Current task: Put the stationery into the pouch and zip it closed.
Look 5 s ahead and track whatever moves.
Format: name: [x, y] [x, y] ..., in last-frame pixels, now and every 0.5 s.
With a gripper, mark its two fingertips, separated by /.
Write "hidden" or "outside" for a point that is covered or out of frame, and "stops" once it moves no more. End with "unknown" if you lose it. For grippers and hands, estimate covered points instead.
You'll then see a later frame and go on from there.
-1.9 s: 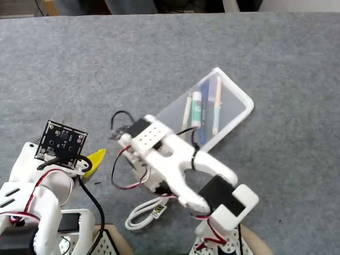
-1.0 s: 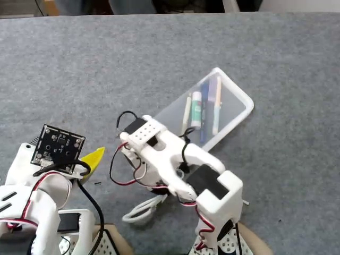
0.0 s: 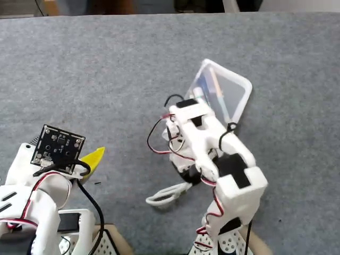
translucent zipper pouch: [207, 109] [207, 108] [207, 108] [207, 109] [207, 109] [207, 109] [207, 105] [206, 102] [206, 106] [206, 113] [206, 115]
right gripper: [190, 183]/[198, 178] [184, 173]/[203, 162] [192, 179]/[203, 173] [200, 183]/[208, 178] [204, 183]/[212, 178] [201, 178]/[211, 173] [203, 160]/[211, 156] [210, 145]/[217, 142] [213, 142]/[220, 139] [202, 142]/[222, 131] [192, 157]/[220, 142]

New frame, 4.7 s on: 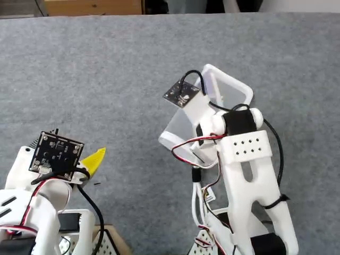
translucent zipper pouch: [206, 115] [206, 115] [206, 115] [208, 111] [208, 111] [208, 111] [208, 111] [208, 111] [207, 109] [205, 104] [197, 108]
left gripper: [57, 129]/[106, 148] [57, 129]/[106, 148] [57, 129]/[106, 148] [57, 129]/[106, 148] [57, 129]/[106, 148] [57, 129]/[106, 148] [57, 129]/[106, 148] [57, 129]/[106, 148] [59, 131]/[107, 151] [64, 136]/[112, 156] [67, 139]/[115, 159]
right gripper: [195, 142]/[223, 127] [190, 167]/[218, 151] [182, 175]/[204, 163] [185, 172]/[202, 165] [188, 176]/[203, 169] [179, 179]/[197, 171] [182, 178]/[195, 174] [189, 177]/[197, 173] [190, 160]/[197, 156] [192, 123]/[199, 118] [187, 103]/[193, 98]

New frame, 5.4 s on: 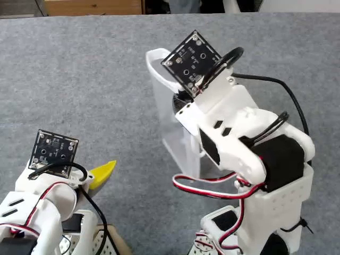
translucent zipper pouch: [186, 115] [168, 115] [143, 125] [131, 136] [124, 142] [147, 135] [119, 155] [116, 168] stops
left gripper: [68, 140]/[116, 161] [87, 147]/[136, 170] [89, 152]/[137, 176] [89, 152]/[137, 177] [89, 152]/[137, 177] [89, 152]/[137, 177] [91, 155]/[137, 182] [92, 156]/[137, 183] [89, 153]/[125, 175] [85, 150]/[111, 165] [88, 147]/[111, 160]
right gripper: [177, 96]/[184, 91] [158, 101]/[164, 96] [116, 131]/[121, 125] [118, 123]/[123, 117] [142, 115]/[148, 110] [158, 121]/[163, 115] [109, 164]/[111, 157] [120, 168]/[122, 161] [127, 166]/[130, 159] [129, 166]/[132, 158] [126, 164]/[129, 156]

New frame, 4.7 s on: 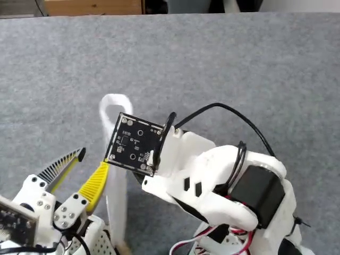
translucent zipper pouch: [116, 168] [116, 168] [115, 168] [114, 168] [113, 168] [115, 164] [117, 160] [117, 158] [118, 162] [118, 165] [118, 167]
left gripper: [84, 148]/[106, 161] [90, 145]/[114, 160] [97, 143]/[122, 159] [104, 140]/[131, 158] [102, 140]/[114, 154] [104, 134]/[119, 153] [105, 129]/[119, 150] [103, 131]/[107, 143] [101, 142]/[109, 148] [99, 149]/[107, 154] [99, 150]/[106, 155]
right gripper: [130, 166]/[132, 158] [124, 163]/[127, 155] [119, 159]/[121, 152] [113, 156]/[116, 149] [122, 169]/[124, 162] [122, 169]/[125, 161] [123, 168]/[125, 161] [124, 165]/[127, 158] [131, 146]/[135, 139] [141, 117]/[146, 111] [141, 121]/[145, 115]

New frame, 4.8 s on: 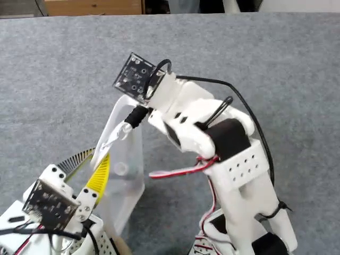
left gripper: [101, 148]/[108, 152] [96, 152]/[104, 158] [96, 152]/[104, 158] [96, 152]/[104, 158] [96, 152]/[104, 158] [96, 152]/[103, 158] [96, 152]/[103, 157] [96, 152]/[104, 158] [97, 153]/[105, 158] [100, 154]/[108, 159] [111, 134]/[120, 140]
right gripper: [144, 109]/[149, 104] [135, 138]/[138, 131] [118, 183]/[137, 132] [134, 172]/[155, 118] [139, 167]/[160, 118] [129, 170]/[143, 138] [119, 173]/[126, 157] [120, 170]/[125, 157] [136, 125]/[141, 113] [152, 96]/[158, 86] [167, 92]/[173, 83]

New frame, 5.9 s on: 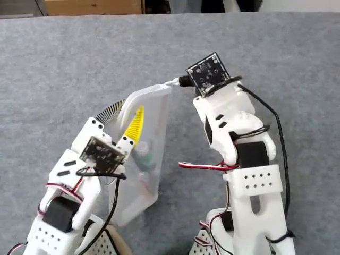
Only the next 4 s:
translucent zipper pouch: [136, 152] [136, 144] [138, 137] [131, 122] [129, 119] stops
left gripper: [129, 99]/[142, 106] [135, 96]/[147, 105] [136, 94]/[147, 105] [125, 89]/[146, 107] [35, 93]/[84, 107] [38, 125]/[98, 145] [49, 141]/[110, 163] [56, 151]/[116, 175] [57, 153]/[117, 177]
right gripper: [193, 83]/[200, 79] [191, 98]/[235, 78] [195, 110]/[257, 77] [201, 124]/[267, 85] [212, 135]/[282, 109] [222, 147]/[288, 139] [224, 156]/[284, 153] [225, 164]/[278, 163] [225, 165]/[277, 165]

